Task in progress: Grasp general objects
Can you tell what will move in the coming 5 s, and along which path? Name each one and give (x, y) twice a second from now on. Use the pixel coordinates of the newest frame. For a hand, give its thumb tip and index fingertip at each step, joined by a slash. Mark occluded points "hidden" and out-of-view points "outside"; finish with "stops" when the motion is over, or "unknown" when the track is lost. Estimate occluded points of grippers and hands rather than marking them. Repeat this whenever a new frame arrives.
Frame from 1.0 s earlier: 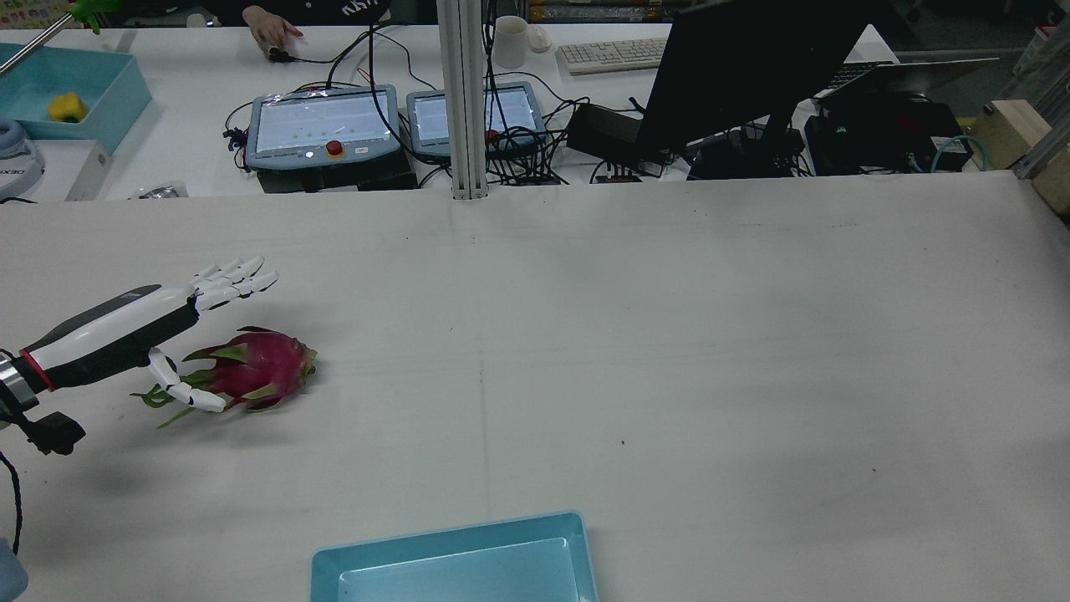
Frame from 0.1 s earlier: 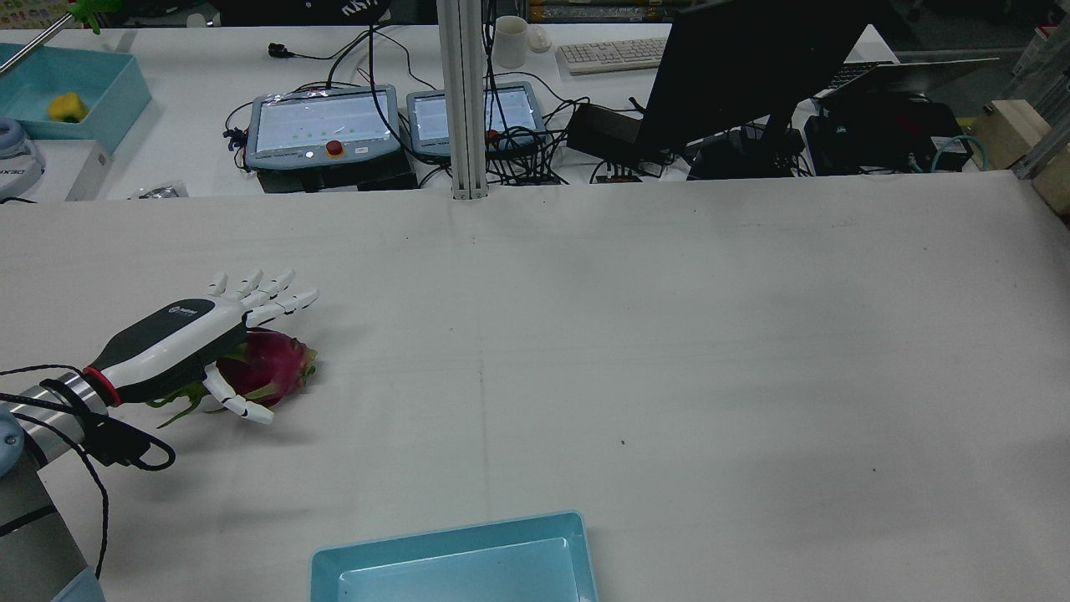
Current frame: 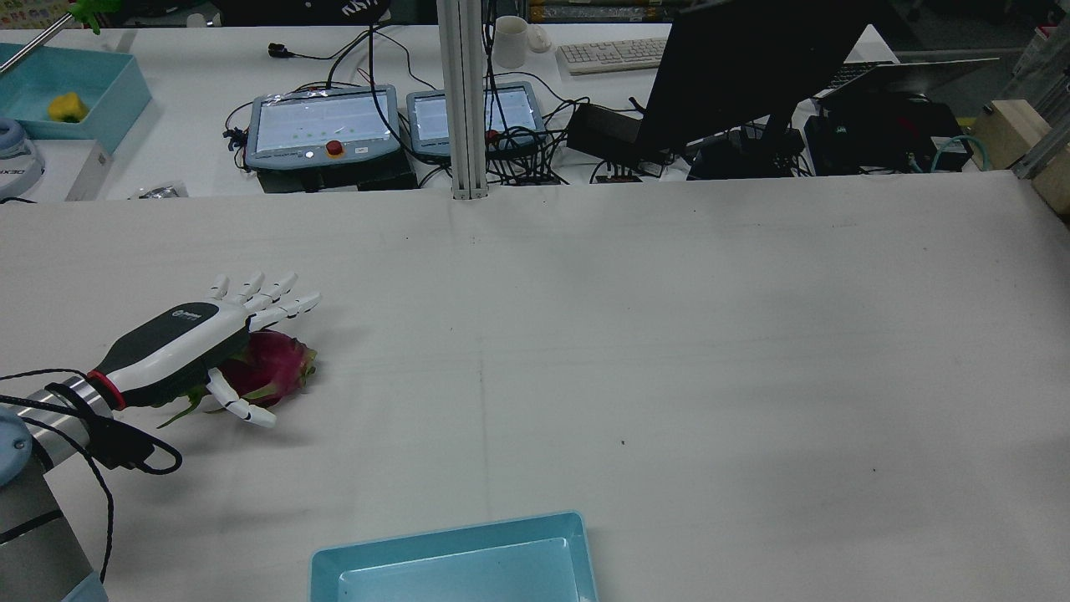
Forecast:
pink dragon fruit: (252, 370) (252, 370) (252, 370) (252, 370) (252, 370) (252, 370) (253, 370) (262, 370) (305, 357) (398, 336) (459, 348)
white five-fingered robot hand: (274, 421)/(319, 298) (268, 428)/(328, 297) (281, 445)/(347, 315) (301, 458)/(356, 332) (288, 437)/(334, 315) (274, 425)/(314, 302) (273, 422)/(308, 306) (285, 411)/(298, 336) (331, 396)/(342, 322) (425, 368)/(441, 300) (487, 356)/(507, 301)

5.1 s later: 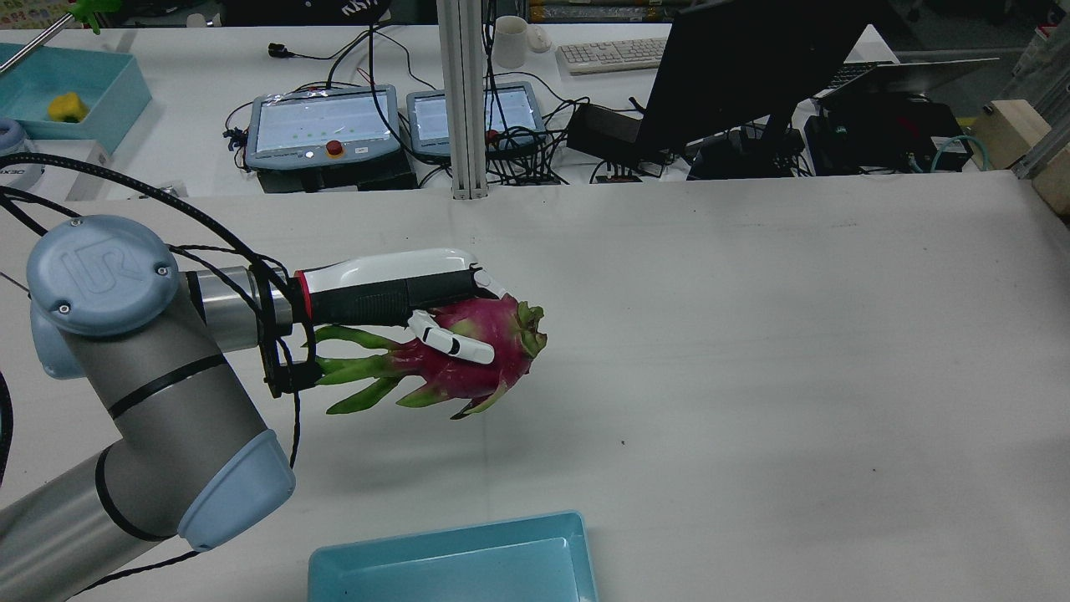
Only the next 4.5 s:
pink dragon fruit: (463, 351) (466, 374) (480, 460) (498, 527) (491, 557) (481, 589) hidden hidden hidden hidden
white five-fingered robot hand: (492, 356)/(512, 303) (497, 373)/(527, 321) (511, 468)/(556, 405) (524, 560)/(584, 480) (477, 590)/(585, 498) (403, 600)/(592, 467) (399, 573)/(562, 412) (362, 398)/(474, 284) (233, 286)/(334, 188) (99, 256)/(187, 149)

